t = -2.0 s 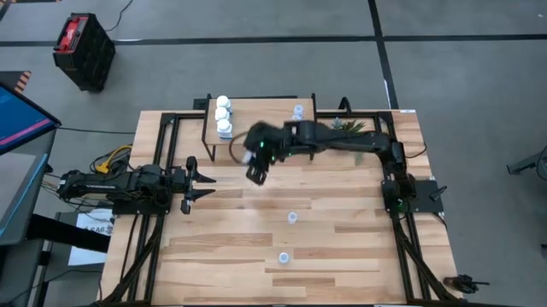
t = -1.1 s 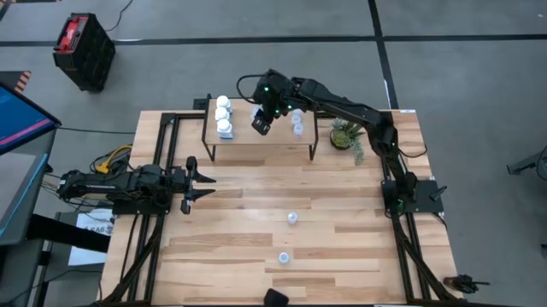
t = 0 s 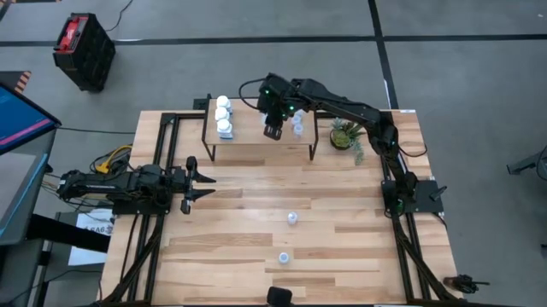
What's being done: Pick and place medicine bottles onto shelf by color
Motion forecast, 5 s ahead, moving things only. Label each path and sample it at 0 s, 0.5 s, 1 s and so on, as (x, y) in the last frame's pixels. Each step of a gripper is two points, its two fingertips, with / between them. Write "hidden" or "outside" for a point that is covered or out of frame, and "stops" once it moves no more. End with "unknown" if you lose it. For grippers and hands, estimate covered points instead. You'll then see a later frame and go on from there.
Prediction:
robot's right gripper: (265, 124)/(268, 116) (262, 133)/(264, 125) (263, 125)/(265, 118) (264, 120)/(267, 113) (263, 123)/(267, 115) (262, 122)/(267, 111) (263, 116)/(269, 104) (281, 171)/(283, 156) (294, 207)/(294, 190) (300, 221)/(302, 205) (312, 221)/(314, 205)

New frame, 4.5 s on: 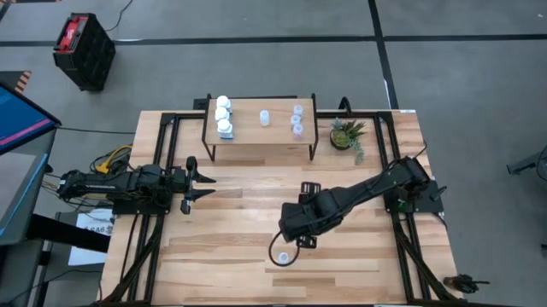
robot's right gripper: (300, 221)/(302, 205) (312, 221)/(314, 205) (304, 220)/(307, 204) (290, 235)/(291, 218) (278, 239)/(279, 223) (304, 220)/(305, 205) (304, 218)/(305, 203) (297, 220)/(298, 206) (289, 225)/(290, 211) stops

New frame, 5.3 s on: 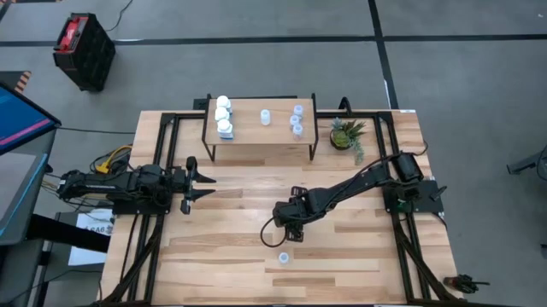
white medicine bottle: hidden hidden hidden (253, 122) (243, 104) hidden hidden hidden hidden hidden hidden
robot's right gripper: (288, 223)/(290, 211) (279, 218)/(279, 208) (249, 169)/(250, 159) (252, 130)/(254, 121) (240, 109)/(243, 100) (236, 113)/(239, 104) (259, 130)/(262, 123) (260, 133)/(264, 126) (262, 135)/(266, 128) (262, 127)/(266, 120) (264, 124)/(268, 117)

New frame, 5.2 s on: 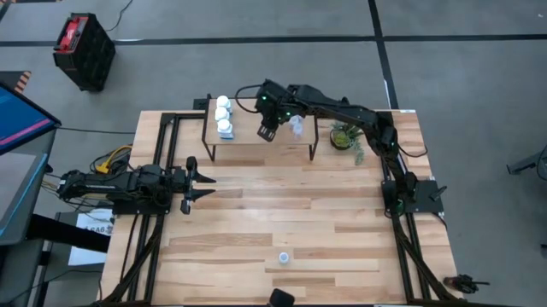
robot's right gripper: (263, 125)/(267, 118) (261, 128)/(267, 118) (261, 127)/(267, 117) (262, 122)/(268, 112) (286, 172)/(288, 159) (286, 218)/(285, 203) (289, 250)/(288, 236) (285, 256)/(285, 241) (285, 269)/(285, 254) (284, 267)/(285, 253) (287, 263)/(288, 249)

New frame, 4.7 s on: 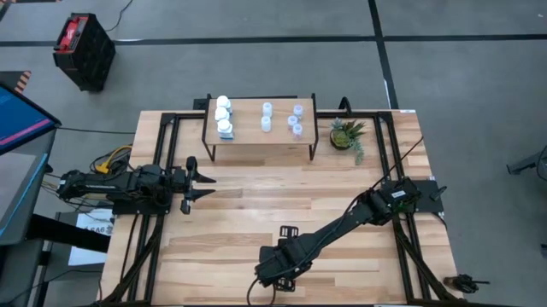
white medicine bottle: hidden hidden hidden hidden hidden hidden (262, 150) (265, 142) (268, 134) (268, 134) hidden
robot's right gripper: (283, 266)/(284, 252) (285, 263)/(287, 249) (282, 264)/(283, 250) (283, 260)/(284, 250) (278, 236)/(276, 228) (269, 181)/(269, 173) (262, 144)/(264, 137) (267, 135)/(269, 127) (268, 135)/(269, 127) (267, 136)/(269, 125) (261, 134)/(263, 122)

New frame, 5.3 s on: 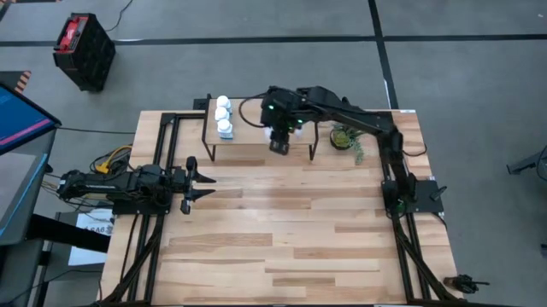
robot's right gripper: (269, 138)/(272, 126) (293, 162)/(294, 151) (309, 176)/(310, 168) (326, 172)/(327, 165) (336, 173)/(337, 167) stops

